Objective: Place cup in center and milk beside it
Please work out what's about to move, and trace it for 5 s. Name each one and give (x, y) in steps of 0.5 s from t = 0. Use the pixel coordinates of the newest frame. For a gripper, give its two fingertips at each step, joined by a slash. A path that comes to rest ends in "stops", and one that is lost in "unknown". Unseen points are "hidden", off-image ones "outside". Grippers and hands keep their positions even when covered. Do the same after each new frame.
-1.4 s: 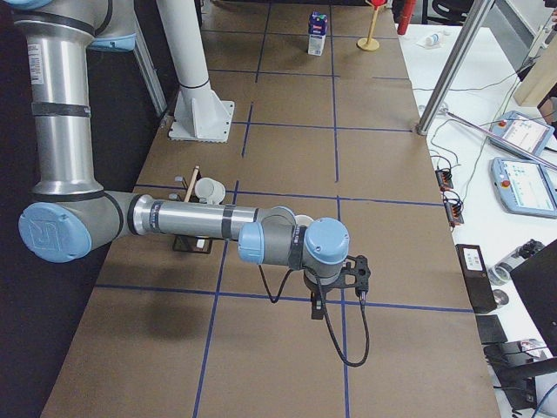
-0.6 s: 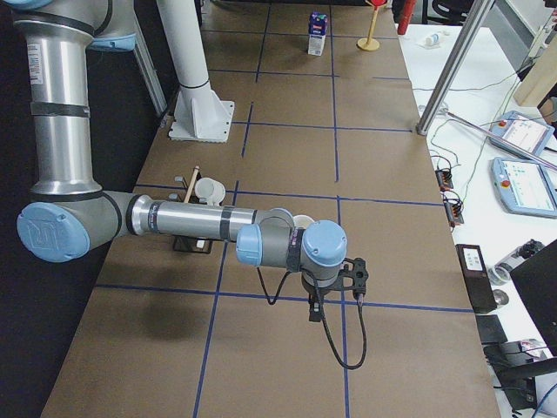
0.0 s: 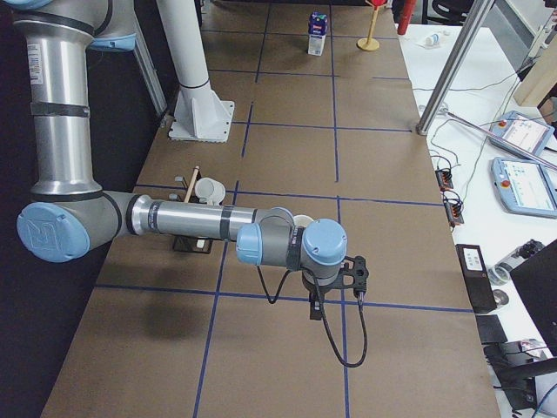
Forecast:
white cup with dark handle: (300, 233) (300, 233) (300, 233) (300, 233) (300, 233) (300, 233) (300, 233) (303, 225) (307, 211) (312, 196) (320, 156)
robot's right gripper: (317, 277)/(315, 310) (324, 258)/(325, 290) (321, 235)/(323, 265) (312, 221)/(310, 248) (307, 225)/(305, 250) (303, 228)/(301, 252) (302, 230)/(300, 254) (305, 235)/(303, 250) (304, 237)/(304, 239) (311, 203)/(311, 205) (319, 149)/(319, 150)

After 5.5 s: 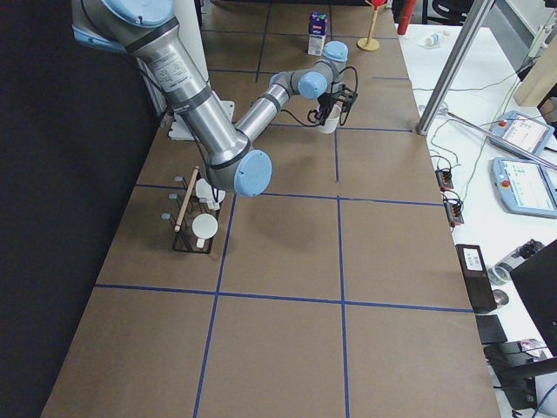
robot's left gripper: outside outside outside outside outside outside outside (318, 5)/(317, 11) (318, 12)/(317, 19) (321, 15)/(320, 22) (320, 19)/(318, 27)
robot's right gripper: (323, 124)/(322, 125) (322, 124)/(321, 125) (319, 124)/(319, 125) (318, 125)/(317, 126) (322, 118)/(312, 127) (324, 113)/(311, 125) (327, 111)/(316, 125) (328, 118)/(320, 135) (327, 127)/(320, 145) (327, 132)/(320, 150) (328, 134)/(321, 153)

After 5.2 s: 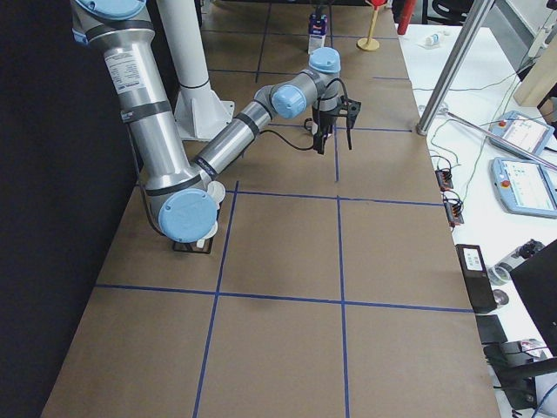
blue and white milk carton: (317, 34) (318, 31) (319, 28) (318, 37) (319, 54) (322, 77) (325, 92) (327, 96) (327, 99) stops
robot's left gripper: (319, 20)/(318, 28) (319, 23)/(319, 27) (320, 17)/(319, 21) (324, 15)/(324, 19) (322, 43)/(323, 47) (328, 67)/(329, 71) (328, 80)/(329, 85) (330, 84)/(331, 89) (329, 81)/(331, 89) (329, 77)/(332, 87) (324, 53)/(325, 63)
robot's right gripper: (329, 134)/(321, 153) (330, 134)/(322, 153) (331, 139)/(324, 159) (323, 173)/(323, 196) (308, 215)/(311, 242) (306, 224)/(309, 253) stops

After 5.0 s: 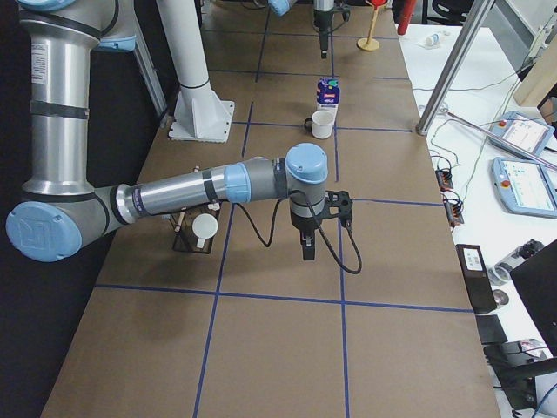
robot's left gripper: (323, 50)/(324, 60) (318, 22)/(316, 31) outside/(317, 5) outside outside stops
robot's right gripper: (306, 228)/(308, 257) (303, 238)/(305, 267) (297, 244)/(299, 274) (291, 244)/(293, 274) (291, 244)/(292, 274) (291, 244)/(293, 274) (291, 246)/(292, 276) (290, 248)/(291, 279) (289, 260)/(289, 291) (293, 264)/(293, 296) (294, 264)/(295, 295)

